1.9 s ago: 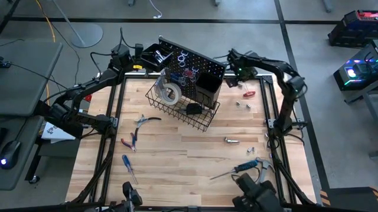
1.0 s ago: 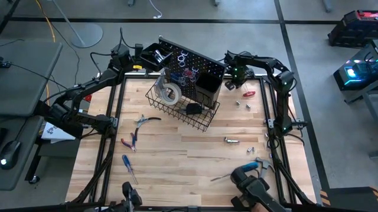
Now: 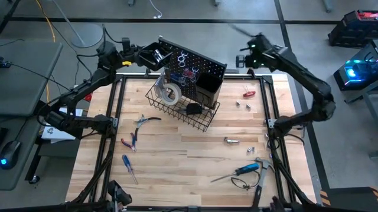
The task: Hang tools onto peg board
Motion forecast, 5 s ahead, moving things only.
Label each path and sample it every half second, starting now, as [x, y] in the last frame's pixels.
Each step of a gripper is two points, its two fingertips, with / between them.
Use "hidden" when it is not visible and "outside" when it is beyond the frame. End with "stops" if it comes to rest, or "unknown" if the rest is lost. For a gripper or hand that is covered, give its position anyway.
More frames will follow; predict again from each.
small silver socket: hidden hidden hidden hidden hidden [194, 62] [174, 53] [157, 45] hidden hidden hidden
robot's left gripper: [154, 47]/[155, 49] [156, 52]/[157, 55] [157, 64]/[159, 66] [156, 62]/[158, 66] [156, 62]/[158, 66] [143, 52]/[146, 56] [136, 48]/[140, 52] [136, 46]/[139, 51] [137, 48]/[140, 51] [136, 50]/[140, 54] [155, 61]/[156, 64]
robot's right gripper: [245, 62]/[246, 62] [237, 52]/[238, 52] [231, 46]/[232, 46] [213, 54]/[214, 53] [206, 78]/[207, 78] [197, 72]/[197, 71] [165, 51]/[166, 50] [158, 46]/[159, 46] [154, 54]/[162, 49] [169, 56]/[177, 48] [199, 74]/[210, 68]

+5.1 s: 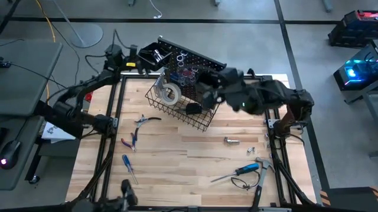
robot's left gripper: [159, 59]/[159, 62] [164, 58]/[163, 61] [163, 57]/[162, 60] [164, 58]/[164, 63] [166, 58]/[167, 64] [170, 62]/[169, 67] [169, 62]/[168, 67] [169, 59]/[169, 63] stops
robot's right gripper: [200, 82]/[211, 75] [211, 126]/[221, 122] [213, 162]/[223, 158] [220, 151]/[230, 147] [213, 152]/[222, 149] [210, 152]/[219, 149] [210, 153]/[219, 149] [210, 153]/[219, 149] [221, 126]/[230, 124] [232, 79]/[232, 79] [220, 73]/[220, 73]

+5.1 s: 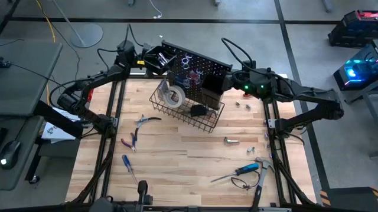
robot's right gripper: [220, 72]/[220, 72] [223, 69]/[223, 69] [222, 67]/[222, 67] [218, 65]/[218, 65] [216, 110]/[216, 110] [232, 161]/[237, 153] [235, 151]/[239, 142] [230, 145]/[232, 137] [227, 144]/[228, 138] [230, 145]/[230, 143] [227, 145]/[227, 144]

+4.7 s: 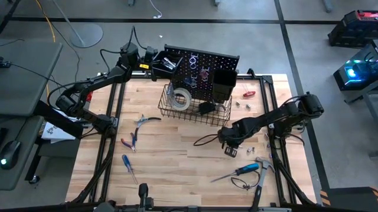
long silver socket: hidden hidden [184, 56] [170, 52] [168, 63] stops
small silver socket: hidden hidden [235, 144] [240, 147] [244, 149] [246, 150] hidden hidden hidden hidden hidden
robot's right gripper: [231, 145]/[231, 144] [210, 135]/[210, 134] [182, 51]/[183, 50] [168, 45]/[170, 41] [179, 52]/[185, 43] [220, 143]/[227, 134] [241, 157]/[251, 156] [245, 149]/[255, 149] [240, 150]/[250, 151] [241, 153]/[250, 154] [243, 153]/[250, 153]

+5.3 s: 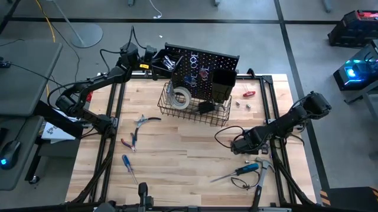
robot's right gripper: [244, 152]/[249, 153] [247, 151]/[248, 151] [246, 152]/[251, 152] [244, 150]/[252, 153] [245, 145]/[253, 148] [242, 144]/[250, 147] [241, 146]/[248, 148] [241, 150]/[247, 152] [242, 147]/[247, 149] [244, 147]/[246, 148] [227, 150]/[227, 150]

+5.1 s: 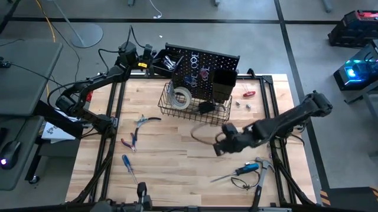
robot's right gripper: [217, 147]/[217, 147] [194, 67]/[194, 67] [167, 55]/[168, 54] [176, 60]/[180, 55] [214, 153]/[220, 147] [234, 154]/[241, 150] [230, 150]/[237, 147] [235, 148]/[236, 147] [200, 131]/[201, 131] [173, 59]/[173, 58] [173, 54]/[178, 48]

